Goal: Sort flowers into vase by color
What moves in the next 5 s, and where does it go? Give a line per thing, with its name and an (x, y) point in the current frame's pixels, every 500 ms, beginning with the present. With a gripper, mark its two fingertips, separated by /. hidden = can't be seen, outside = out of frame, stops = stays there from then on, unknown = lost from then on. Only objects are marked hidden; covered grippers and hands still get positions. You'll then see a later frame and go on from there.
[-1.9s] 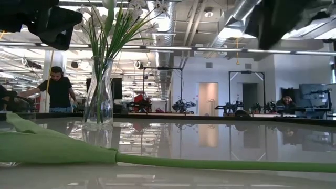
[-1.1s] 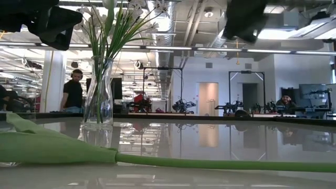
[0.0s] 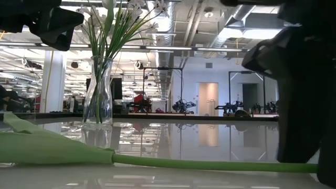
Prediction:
tulip with green stem and leaves: (97, 153) (100, 123) (262, 8) (215, 4) (212, 5) hidden hidden hidden hidden hidden (95, 10)
robot's left gripper: (80, 17)/(60, 3) (82, 18)/(62, 4) (102, 62)/(96, 55) (163, 2)/outside outside outside outside outside outside outside (104, 3)/(104, 3)
robot's right gripper: outside (269, 118)/(269, 118) (259, 4)/(259, 4) outside outside outside outside outside outside/(181, 5) outside/(178, 11) outside/(178, 12)

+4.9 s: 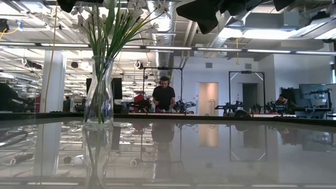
tulip with green stem and leaves: (94, 8) (98, 18) (99, 23) (99, 27) (101, 31) (104, 34) (107, 38) (108, 40) stops
robot's left gripper: outside (103, 10)/(103, 9) (103, 13)/(102, 6) (106, 9)/(106, 9) (106, 12)/(106, 12) (107, 27)/(107, 27) (104, 29)/(101, 22) (64, 36)/(52, 24) (50, 47)/(40, 42) (66, 47)/(62, 42) (91, 21)/(86, 15)
robot's right gripper: outside/(178, 12) outside/(178, 12) outside/(178, 12) outside/(178, 12) outside/(178, 12) outside/(179, 14) outside/(180, 14) outside/(182, 20) (216, 25)/(201, 46) (232, 16)/(222, 31) (220, 21)/(218, 30)

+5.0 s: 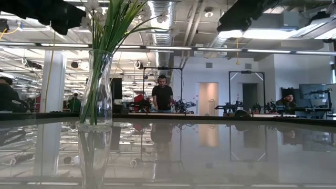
robot's left gripper: (91, 21)/(86, 15) (85, 34)/(85, 28) (85, 41)/(80, 35) (80, 49)/(77, 45) (80, 47)/(79, 46) (79, 38)/(79, 38) (78, 49)/(78, 49) (71, 54)/(71, 54) stops
robot's right gripper: (220, 21)/(218, 30) (215, 40)/(215, 46) (223, 51)/(223, 51) (229, 58)/(229, 58) (242, 60)/(242, 60) (245, 70)/(245, 70) (249, 82)/(249, 83) (253, 89)/(253, 90) stops

